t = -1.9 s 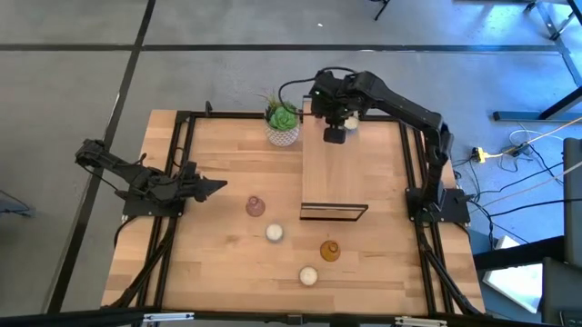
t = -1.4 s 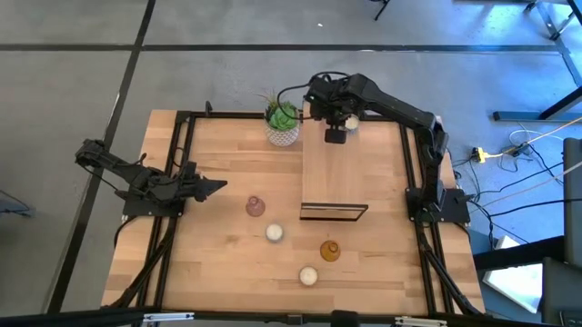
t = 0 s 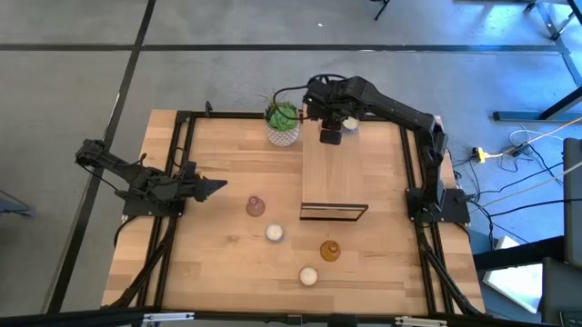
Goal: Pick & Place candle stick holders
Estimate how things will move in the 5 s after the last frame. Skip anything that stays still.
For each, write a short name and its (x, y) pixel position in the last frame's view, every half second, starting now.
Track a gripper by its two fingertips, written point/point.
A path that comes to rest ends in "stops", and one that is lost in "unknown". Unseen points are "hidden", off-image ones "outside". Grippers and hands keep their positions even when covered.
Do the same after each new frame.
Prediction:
robot's left gripper: (227, 182)/(227, 182) (227, 183)/(227, 183) (227, 183)/(227, 183) (227, 183)/(227, 183) (228, 188)/(228, 188) (227, 204)/(227, 204) stops
robot's right gripper: (328, 121)/(330, 112) (327, 117)/(329, 107) (322, 118)/(324, 108) (314, 104)/(318, 93) (297, 160)/(300, 151) (286, 220)/(289, 209) (300, 250)/(305, 240) (290, 251)/(296, 242) (287, 247)/(295, 241) (271, 244)/(273, 234) (270, 245)/(271, 235)

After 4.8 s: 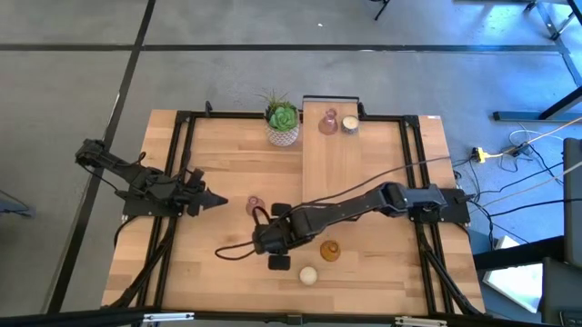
robot's left gripper: (228, 202)/(228, 202) (228, 205)/(228, 205) (228, 205)/(228, 205) (229, 206)/(229, 206) (230, 206)/(230, 207) (231, 190)/(231, 190) (232, 194)/(232, 194) (231, 205)/(231, 206) stops
robot's right gripper: (271, 243)/(272, 233) (270, 246)/(270, 236) (278, 255)/(281, 246) (318, 282)/(323, 272) (320, 279)/(327, 270) (354, 270)/(360, 261) (345, 254)/(353, 248) (335, 250)/(343, 245) stops

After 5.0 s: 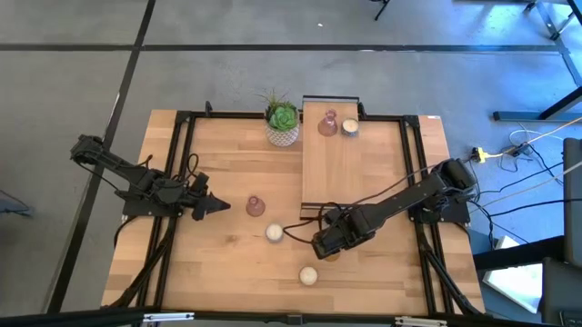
amber glass candlestick holder: (330, 251) (330, 251) (329, 254) (328, 254) hidden (314, 193) (314, 161) (318, 149) (323, 149) (327, 149) (330, 148)
robot's right gripper: (333, 246)/(340, 243) (333, 248)/(339, 245) (333, 251)/(336, 250) (330, 251)/(333, 250) (322, 238)/(324, 237) (323, 191)/(325, 190) (321, 157)/(324, 156) (325, 140)/(327, 139) (328, 151)/(331, 150) (331, 143)/(333, 142) (334, 142)/(336, 141)

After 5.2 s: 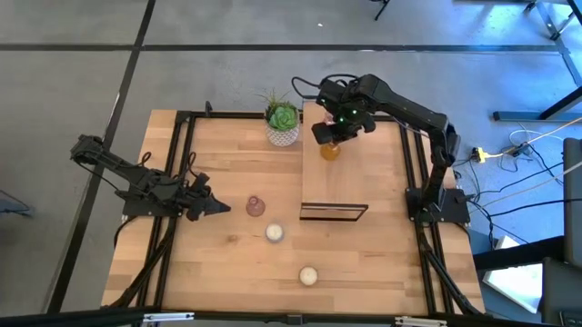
robot's left gripper: (230, 210)/(230, 210) (230, 210)/(230, 210) (230, 210)/(230, 210) (230, 210)/(230, 210) (230, 210)/(230, 210) (223, 209)/(223, 209) (252, 236)/(252, 237) (238, 281)/(239, 290) (263, 261)/(267, 271) (295, 221)/(293, 238) (272, 240)/(278, 256)
robot's right gripper: (334, 142)/(337, 142) (335, 141)/(337, 141) (333, 141)/(340, 139) (333, 138)/(340, 137) (327, 129)/(334, 127) (317, 169)/(323, 165) (335, 232)/(340, 225) (355, 263)/(359, 254) (359, 270)/(363, 260) stops

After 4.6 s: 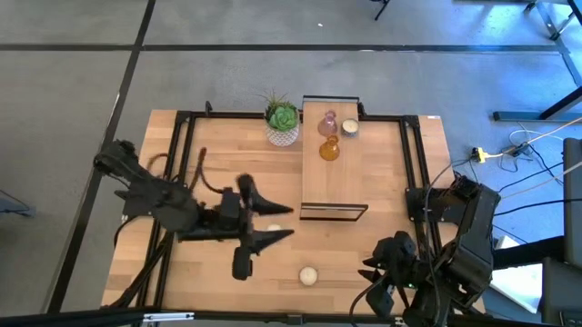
robot's left gripper: (291, 212)/(291, 232) (270, 250)/(278, 264) (254, 245)/(262, 252) (249, 240)/(257, 246) (252, 251)/(264, 264) (276, 267)/(286, 285) (300, 270)/(302, 291) (311, 271)/(311, 292) (306, 267)/(303, 293) (310, 259)/(308, 285) (309, 266)/(308, 293)

